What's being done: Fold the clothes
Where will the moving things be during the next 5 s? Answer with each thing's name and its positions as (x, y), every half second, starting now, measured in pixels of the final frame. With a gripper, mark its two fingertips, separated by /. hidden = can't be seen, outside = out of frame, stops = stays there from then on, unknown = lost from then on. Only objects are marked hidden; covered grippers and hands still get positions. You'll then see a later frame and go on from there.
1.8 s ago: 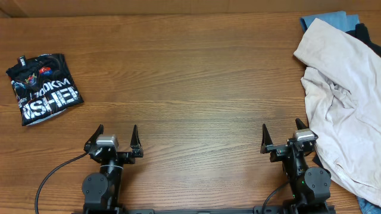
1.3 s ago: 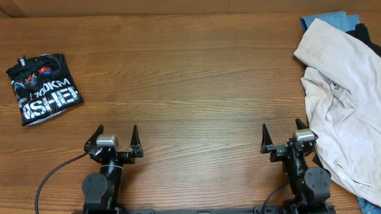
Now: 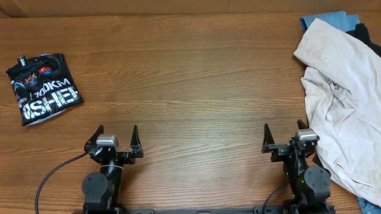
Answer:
beige shorts: (346, 105) (346, 105) (346, 105) (346, 105) (346, 105) (346, 105) (346, 105) (346, 105) (346, 105) (329, 96) (307, 86)
robot's left gripper: (104, 127)/(135, 127) (94, 126)/(129, 125) (100, 119)/(133, 117) (100, 117)/(133, 115) (100, 116)/(133, 115) stops
robot's right gripper: (267, 125)/(298, 121) (280, 115)/(314, 118) (290, 113)/(320, 129) (336, 137)/(354, 166) (324, 146)/(342, 164) (324, 144)/(343, 163) (330, 158)/(330, 158) (318, 143)/(332, 156) (318, 146)/(334, 157) (327, 154)/(327, 154) (294, 111)/(294, 111)

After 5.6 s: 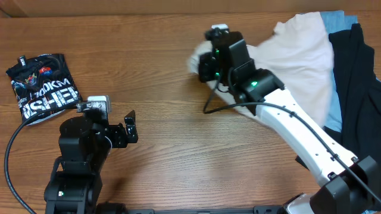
beige shorts: (281, 74) (258, 74) (234, 74) (220, 74) (215, 77) (206, 82) (206, 82) (206, 82) (202, 86) stops
robot's left gripper: (99, 114)/(133, 112) (99, 111)/(132, 109) (111, 110)/(142, 109) (113, 117)/(143, 115) (112, 117)/(143, 115) (107, 113)/(139, 111) stops
robot's right gripper: (197, 55)/(197, 55) (207, 67)/(236, 64) (219, 79)/(244, 77) (207, 81)/(223, 79) (210, 76)/(211, 75) (186, 131)/(195, 121) (192, 114)/(203, 106) (182, 134)/(189, 123) (177, 154)/(182, 141) (193, 105)/(202, 100) (196, 100)/(205, 96)

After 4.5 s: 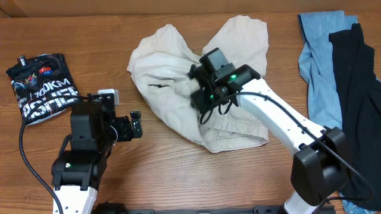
beige shorts: (204, 84) (202, 86) (200, 89) (200, 89) (200, 89) (196, 89) (177, 85) (157, 82) (157, 82) (157, 83) (157, 89)
robot's left gripper: (108, 115)/(139, 113) (108, 116)/(139, 113) (108, 116)/(139, 114) (117, 122)/(147, 121) (151, 131)/(179, 139) (132, 149)/(135, 149) (77, 70)/(91, 66) (82, 108)/(114, 98) (133, 151)/(157, 140) (152, 139)/(153, 138) (142, 161)/(142, 161)
robot's right gripper: (193, 105)/(202, 100) (196, 100)/(205, 96) (157, 149)/(161, 140) (205, 97)/(216, 92) (245, 80)/(272, 80) (245, 81)/(272, 81) (245, 85)/(272, 85) (247, 85)/(274, 85) (250, 85)/(279, 85) (251, 84)/(280, 84) (242, 82)/(268, 81)

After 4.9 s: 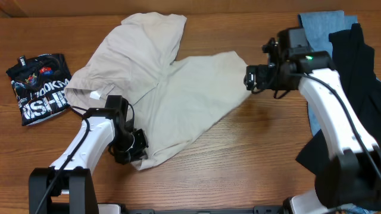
beige shorts: (156, 88) (160, 94) (173, 94) (183, 97) (178, 109) (173, 113) (173, 113) (172, 113) (168, 116) stops
robot's left gripper: (146, 157)/(146, 157) (136, 164)/(136, 164) (137, 148)/(137, 148) (142, 152)/(142, 152) (118, 163)/(118, 163) (100, 139)/(117, 129) (105, 105)/(115, 98) (125, 111)/(131, 108) (116, 112)/(116, 112) (98, 129)/(100, 128) (89, 133)/(96, 129)
robot's right gripper: (245, 82)/(272, 82) (239, 95)/(261, 95) (266, 104)/(266, 104) (287, 119)/(287, 119) (288, 119)/(296, 122) (288, 104)/(302, 109) (287, 104)/(301, 109) (287, 105)/(301, 110) (287, 104)/(301, 109) (287, 102)/(301, 108) (257, 81)/(277, 84)

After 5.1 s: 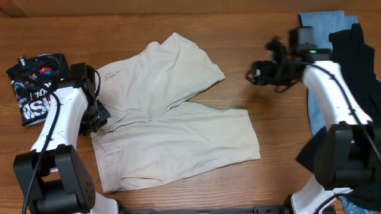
beige shorts: (166, 118) (166, 118) (170, 116) (187, 108) (204, 103) (211, 103) (209, 105) (201, 108) (189, 110) (177, 112) (177, 112)
robot's left gripper: (90, 133)/(97, 128) (100, 131)/(106, 127) (101, 131)/(107, 126) (101, 131)/(108, 126) (111, 110)/(119, 104) (139, 100)/(150, 96) (159, 106)/(163, 105) (137, 119)/(138, 119) (119, 111)/(125, 108) (96, 108)/(110, 101) (97, 128)/(115, 121)
robot's right gripper: (246, 77)/(266, 78) (217, 82)/(233, 82) (209, 81)/(220, 81) (228, 71)/(228, 71) (278, 77)/(281, 80) (280, 68)/(294, 78) (282, 69)/(297, 78) (282, 72)/(298, 80) (281, 77)/(298, 85) (281, 86)/(299, 94) (269, 105)/(288, 112)

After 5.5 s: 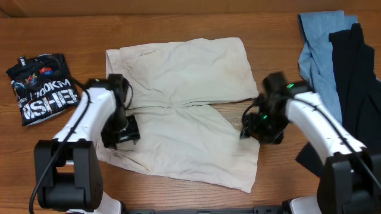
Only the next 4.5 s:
beige shorts: (177, 112) (179, 108) (179, 105) (178, 102) (178, 102) (178, 102) (178, 102) (177, 102) (178, 104) (178, 107)
robot's left gripper: (117, 149)/(134, 144) (124, 146)/(140, 139) (123, 131)/(139, 124) (111, 125)/(129, 118) (95, 145)/(115, 134) (96, 154)/(112, 141) (100, 146)/(116, 134) (109, 142)/(110, 141) (113, 155)/(114, 154) (113, 159)/(113, 159)
robot's right gripper: (240, 139)/(258, 143) (229, 134)/(248, 138) (237, 118)/(257, 123) (251, 113)/(276, 122) (249, 133)/(274, 144) (234, 171)/(256, 184) (230, 173)/(251, 186) (231, 173)/(250, 186) (231, 173)/(250, 186) (238, 176)/(254, 187)

